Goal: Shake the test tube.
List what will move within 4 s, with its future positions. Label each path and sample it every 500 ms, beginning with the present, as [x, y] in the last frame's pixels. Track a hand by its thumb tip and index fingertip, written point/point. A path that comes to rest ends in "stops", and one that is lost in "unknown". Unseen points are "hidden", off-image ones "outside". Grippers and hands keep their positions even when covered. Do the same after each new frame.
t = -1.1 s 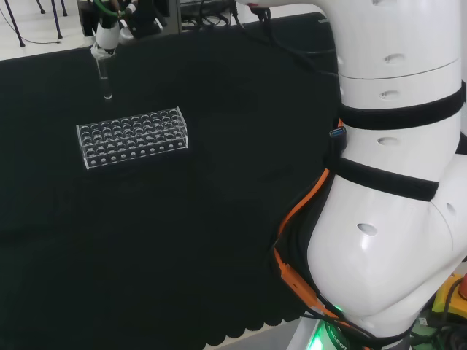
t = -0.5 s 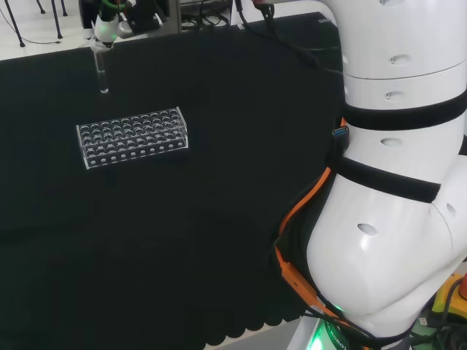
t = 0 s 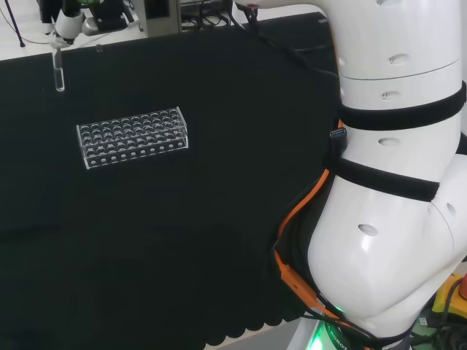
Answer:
clear glass test tube: [58, 66] [105, 67] [141, 61] [105, 62] [84, 56] [90, 44] [181, 48] [136, 54] [93, 66]
robot hand: [63, 42]/[54, 40] [104, 48]/[94, 46] [138, 45]/[130, 43] [104, 44]/[97, 42] [84, 36]/[76, 33] [87, 23]/[79, 20] [176, 31]/[169, 29] [136, 34]/[129, 31] [94, 44]/[86, 42]

